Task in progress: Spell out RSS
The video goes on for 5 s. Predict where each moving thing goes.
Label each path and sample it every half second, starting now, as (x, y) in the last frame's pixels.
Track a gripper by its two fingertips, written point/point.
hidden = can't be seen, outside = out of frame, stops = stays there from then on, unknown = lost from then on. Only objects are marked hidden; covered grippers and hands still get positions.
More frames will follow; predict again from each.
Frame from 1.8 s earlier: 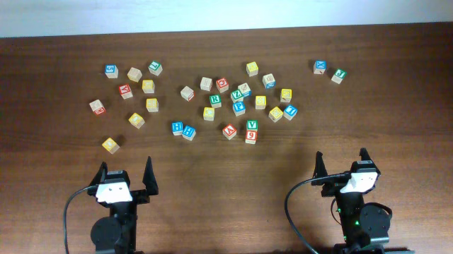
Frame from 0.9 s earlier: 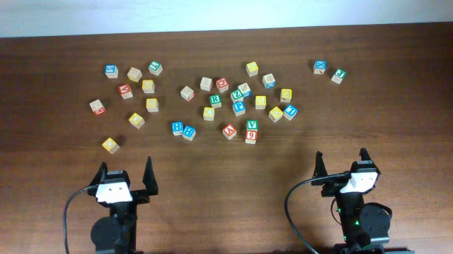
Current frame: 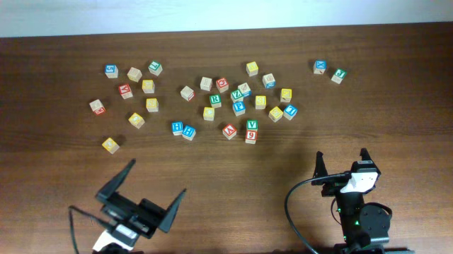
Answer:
robot's left gripper: (141, 162)/(184, 188) (156, 102)/(189, 131) (167, 120)/(206, 128) (165, 122)/(204, 119) (159, 122)/(196, 117) (133, 119)/(167, 106) (154, 129)/(188, 123) (121, 116)/(160, 108) (120, 120)/(159, 111) (121, 119)/(159, 110) (125, 118)/(163, 110)

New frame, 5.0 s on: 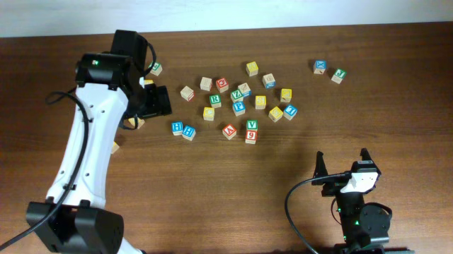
robot's left gripper: (125, 118)/(163, 110) (133, 124)/(170, 118) (142, 127)/(179, 122) (147, 125)/(183, 121) (147, 123)/(183, 118) (148, 120)/(184, 116) (150, 120)/(185, 115) (151, 127)/(186, 123) (160, 128)/(190, 124) (160, 125)/(191, 120) (154, 123)/(189, 118)

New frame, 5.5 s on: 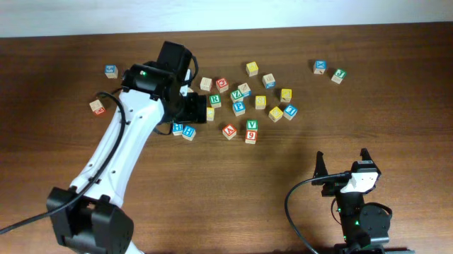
green R block: (215, 101) (215, 101) (215, 101) (215, 101) hidden hidden hidden hidden hidden (209, 165) (213, 172)
robot's left gripper: (170, 117)/(203, 116) (180, 108)/(211, 107) (183, 95)/(214, 86) (196, 97)/(218, 91) (203, 100)/(222, 98) (203, 103)/(216, 102) (199, 101)/(208, 99) (201, 98)/(207, 98) (194, 106)/(201, 105) (211, 164)/(218, 164) (207, 167)/(217, 167)

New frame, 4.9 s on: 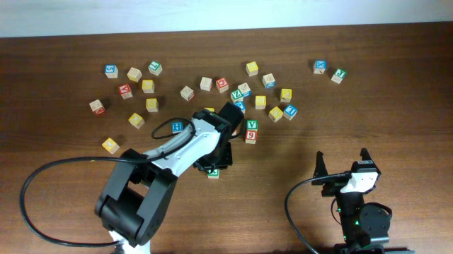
yellow S block: (152, 105) (152, 105) hidden (152, 105) (152, 105) (152, 105) hidden (152, 105) hidden hidden (186, 126)
robot's left gripper: (207, 167)/(217, 167) (208, 168)/(218, 168) (199, 147)/(217, 145) (123, 119)/(141, 108) (124, 86)/(148, 78) (137, 99)/(160, 98) (142, 104)/(160, 103) (146, 104)/(156, 104) (147, 104)/(155, 103) (145, 93)/(153, 92) (178, 121)/(185, 119)

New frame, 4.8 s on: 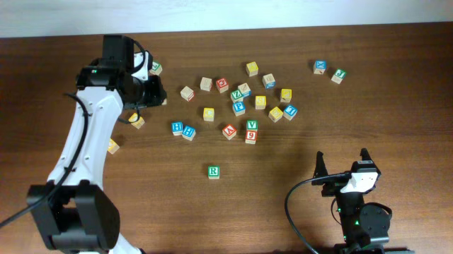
yellow S block: (161, 99) (223, 167) hidden hidden hidden hidden hidden hidden (229, 171) stops
robot's left gripper: (155, 98)/(163, 96) (219, 163)/(226, 163) (229, 164)/(236, 165) (225, 170)/(232, 170) (226, 169)/(233, 169) (223, 170)/(231, 170) (224, 170)/(230, 170) (224, 170)/(230, 170) (223, 165)/(233, 164) (127, 120)/(163, 106) (87, 159)/(117, 134)
robot's right gripper: (319, 153)/(356, 151) (319, 153)/(356, 151) (319, 153)/(356, 151) (319, 153)/(356, 151) (319, 153)/(356, 151) (319, 153)/(356, 151) (319, 153)/(356, 151) (319, 153)/(356, 151) (319, 153)/(356, 151) (319, 153)/(356, 151) (298, 162)/(331, 149)

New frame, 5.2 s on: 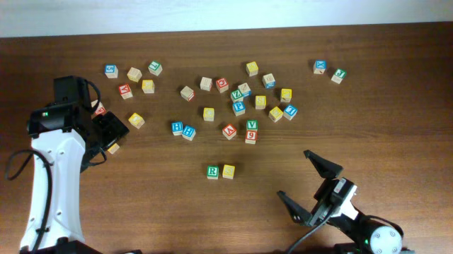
yellow S block: (260, 102) (260, 102) hidden hidden hidden hidden hidden hidden (270, 126) hidden hidden
robot's right gripper: (280, 191)/(302, 158) (300, 122)/(334, 99) (242, 84)/(265, 81) (241, 101)/(271, 99) (246, 99)/(270, 98) (250, 104)/(265, 103) (252, 102)/(262, 102) (258, 100)/(265, 100) (258, 142)/(265, 141) (239, 169)/(245, 169) (233, 165)/(240, 165)

